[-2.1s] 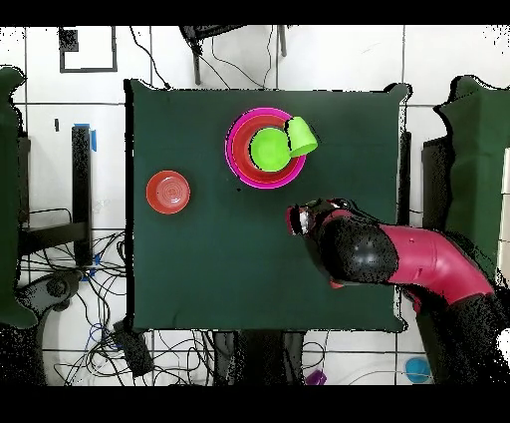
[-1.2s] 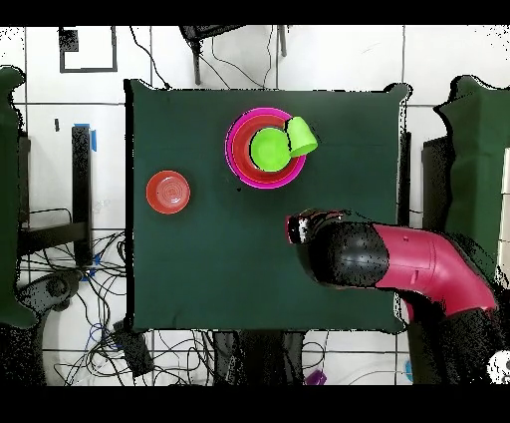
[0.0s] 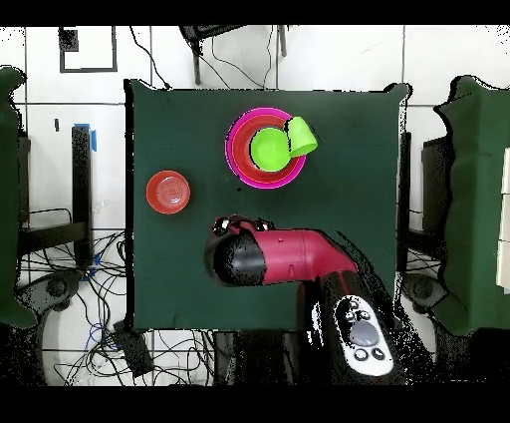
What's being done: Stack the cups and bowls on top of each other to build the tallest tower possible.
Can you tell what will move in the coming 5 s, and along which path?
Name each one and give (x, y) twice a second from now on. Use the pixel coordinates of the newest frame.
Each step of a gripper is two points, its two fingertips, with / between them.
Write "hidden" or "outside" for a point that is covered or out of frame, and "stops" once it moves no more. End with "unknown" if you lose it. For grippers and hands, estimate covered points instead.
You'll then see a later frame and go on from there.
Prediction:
gripper: (238, 218)/(255, 220) (224, 229)/(240, 231) (211, 233)/(226, 237) (202, 228)/(217, 232) (206, 226)/(220, 230) (202, 216)/(216, 221) (198, 205)/(212, 211) (198, 202)/(212, 209) (189, 207)/(203, 213) (183, 216)/(197, 221) (185, 221)/(199, 226)

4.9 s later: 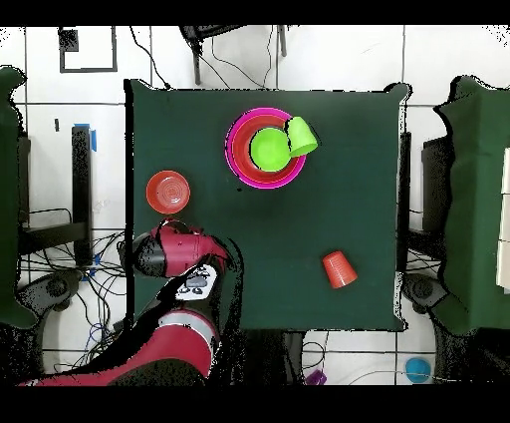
small orange bowl: (168, 192) (168, 192) (168, 192) (168, 192) (168, 193) (168, 194) (178, 205) (179, 207) (169, 206) (149, 201) (151, 196)
gripper: (185, 221)/(198, 227) (195, 209)/(208, 215) (193, 198)/(208, 205) (189, 194)/(203, 201) (181, 199)/(195, 205) (188, 207)/(202, 213) (196, 209)/(209, 215) (197, 210)/(209, 216) (197, 208)/(210, 214) (191, 204)/(204, 210) (186, 197)/(200, 204)

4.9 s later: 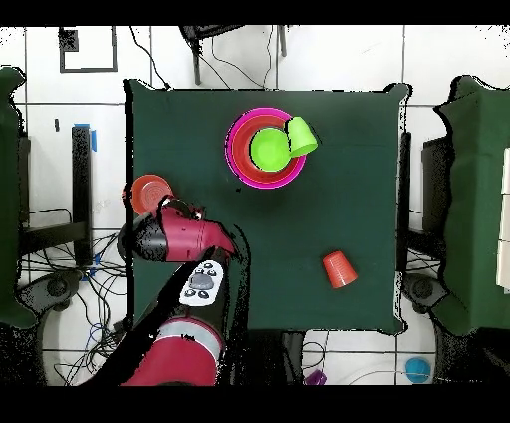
gripper: (187, 197)/(200, 204) (184, 189)/(198, 196) (173, 180)/(187, 188) (162, 177)/(175, 184) (172, 179)/(185, 186) (177, 178)/(190, 186) (184, 176)/(197, 184) (192, 176)/(205, 184) (184, 171)/(198, 179) (181, 172)/(195, 180) (188, 187)/(202, 195)

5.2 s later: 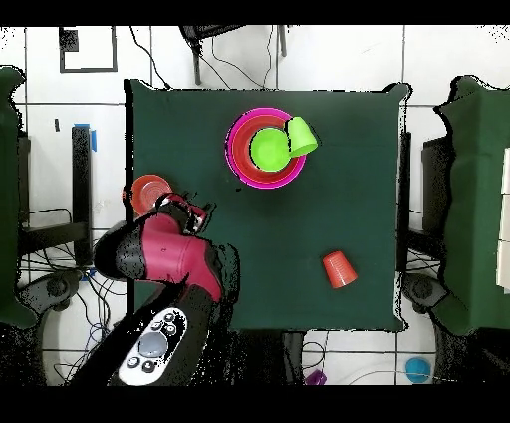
gripper: (194, 193)/(208, 201) (209, 204)/(223, 213) (202, 213)/(215, 221) (187, 223)/(201, 230) (180, 223)/(195, 229) (182, 228)/(197, 233) (185, 222)/(201, 226) (198, 222)/(212, 226) (200, 235)/(215, 238) (189, 235)/(204, 237) (146, 236)/(162, 235)

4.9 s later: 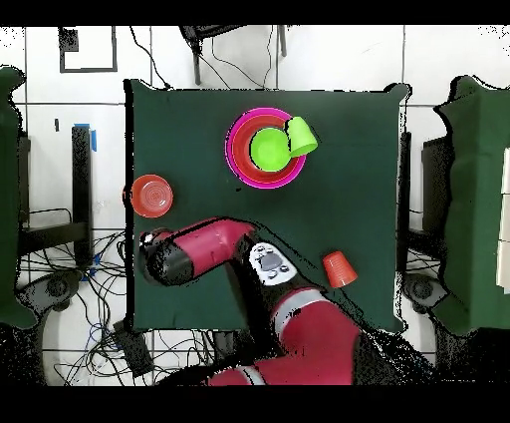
gripper: (157, 235)/(173, 235) (127, 240)/(144, 239) (133, 236)/(150, 236) (154, 230)/(170, 232) (166, 229)/(181, 231) (168, 230)/(182, 232) (168, 226)/(183, 228) (170, 215)/(186, 217) (179, 208)/(196, 212) (176, 206)/(193, 209) (172, 210)/(189, 213)

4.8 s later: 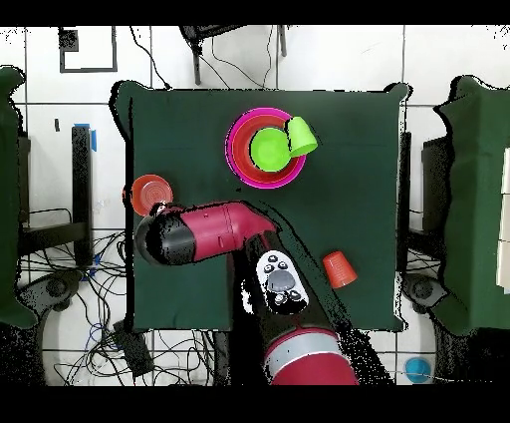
gripper: (174, 208)/(190, 211) (172, 209)/(188, 213) (182, 219)/(197, 223) (180, 231)/(195, 234) (169, 235)/(183, 237) (144, 250)/(159, 249) (135, 259)/(151, 257) (148, 255)/(164, 253) (164, 248)/(179, 246) (172, 240)/(187, 238) (176, 234)/(191, 233)

